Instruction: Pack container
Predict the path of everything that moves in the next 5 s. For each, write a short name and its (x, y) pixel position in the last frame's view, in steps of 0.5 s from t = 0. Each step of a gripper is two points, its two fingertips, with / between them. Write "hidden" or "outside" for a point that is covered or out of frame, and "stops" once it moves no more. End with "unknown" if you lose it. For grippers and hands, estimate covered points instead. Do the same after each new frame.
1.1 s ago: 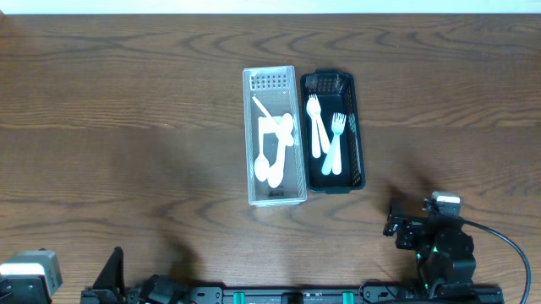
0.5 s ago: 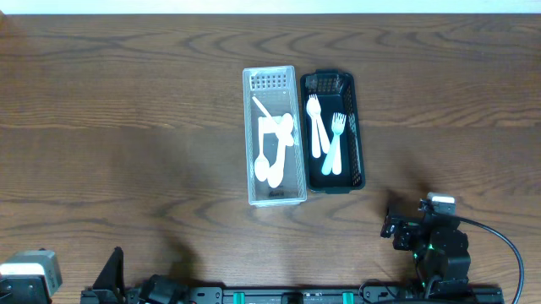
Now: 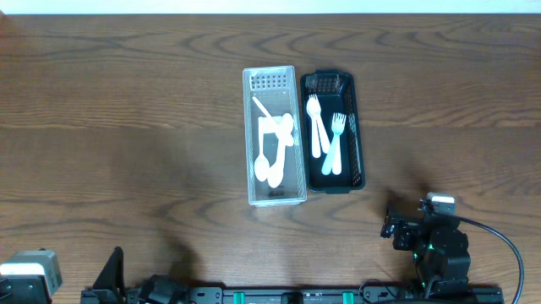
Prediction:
robot's left gripper: (48, 248)/(119, 248) (48, 248)/(119, 248) (43, 212)/(114, 198) (116, 177)/(167, 171) (134, 178)/(180, 172) (138, 182)/(182, 176) (141, 184)/(184, 179) (145, 194)/(188, 188) stops

